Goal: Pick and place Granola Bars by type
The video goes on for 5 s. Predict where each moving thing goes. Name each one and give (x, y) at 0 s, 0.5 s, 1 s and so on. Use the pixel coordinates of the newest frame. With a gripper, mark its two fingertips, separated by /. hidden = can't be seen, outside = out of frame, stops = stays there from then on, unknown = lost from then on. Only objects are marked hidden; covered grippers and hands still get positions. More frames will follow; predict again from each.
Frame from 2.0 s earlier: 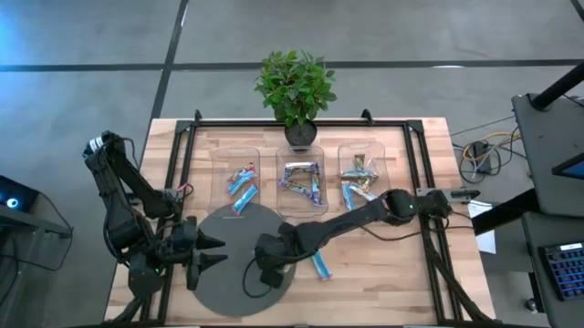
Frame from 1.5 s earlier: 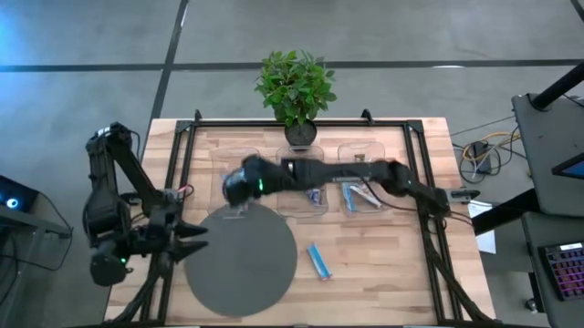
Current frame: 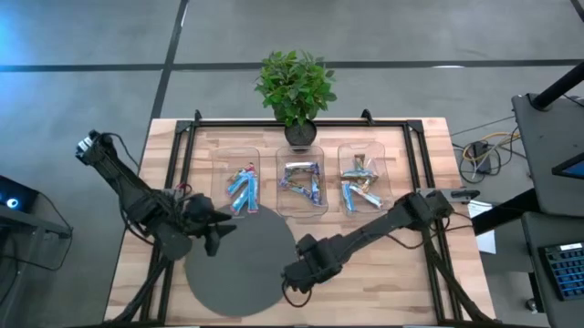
robot's left gripper: (232, 218)/(236, 226) (231, 221)/(235, 229) (229, 220)/(233, 228) (218, 207)/(223, 212) (213, 192)/(216, 196) (210, 189)/(213, 193) (209, 187)/(212, 192) (222, 204)/(221, 213) (209, 184)/(203, 193) (217, 169)/(216, 177) (221, 175)/(221, 182)
robot's right gripper: (316, 269)/(327, 259) (314, 270)/(325, 263) (311, 262)/(315, 259) (252, 231)/(254, 229) (238, 187)/(242, 186) (234, 191)/(245, 185) (240, 201)/(247, 189) (228, 235)/(227, 224) (280, 206)/(279, 196) (324, 187)/(319, 176) (350, 190)/(344, 179)

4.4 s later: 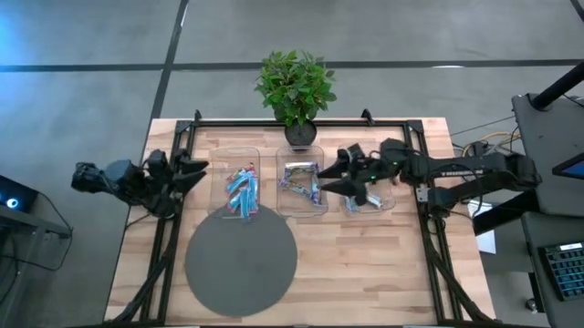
robot's left gripper: (213, 166)/(211, 175) (220, 173)/(220, 180) (228, 184)/(230, 190) (227, 174)/(228, 180) (226, 169)/(227, 174) (225, 167)/(226, 172) (224, 163)/(226, 168) (223, 162)/(225, 167) (223, 162)/(225, 167) (224, 163)/(227, 169) (231, 183)/(231, 193)
robot's right gripper: (318, 188)/(315, 177) (345, 192)/(340, 180) (356, 196)/(351, 185) (356, 205)/(354, 195) (367, 205)/(363, 195) (376, 201)/(370, 190) (373, 202)/(368, 191) stops

